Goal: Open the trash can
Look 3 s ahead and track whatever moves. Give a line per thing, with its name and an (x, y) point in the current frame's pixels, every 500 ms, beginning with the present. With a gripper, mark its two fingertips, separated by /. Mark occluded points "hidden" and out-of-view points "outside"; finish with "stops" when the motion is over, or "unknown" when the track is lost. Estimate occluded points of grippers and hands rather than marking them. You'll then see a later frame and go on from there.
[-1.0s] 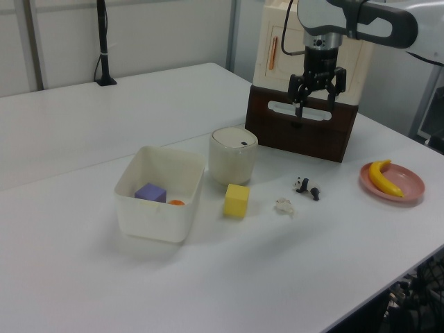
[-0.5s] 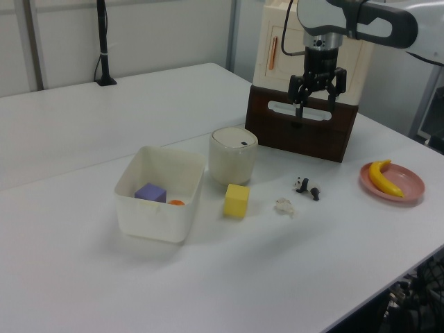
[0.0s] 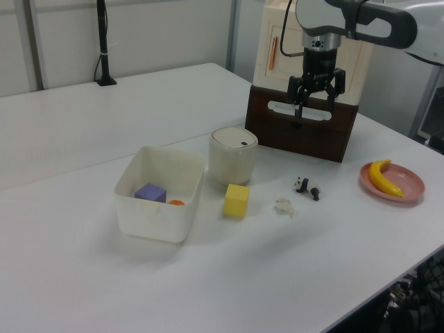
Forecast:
gripper: (328, 111)/(299, 117) (327, 111)/(299, 117) (322, 115)/(294, 121) (276, 124)/(269, 124) (239, 131)/(239, 131) (237, 141)/(237, 142) (261, 135)/(260, 135)

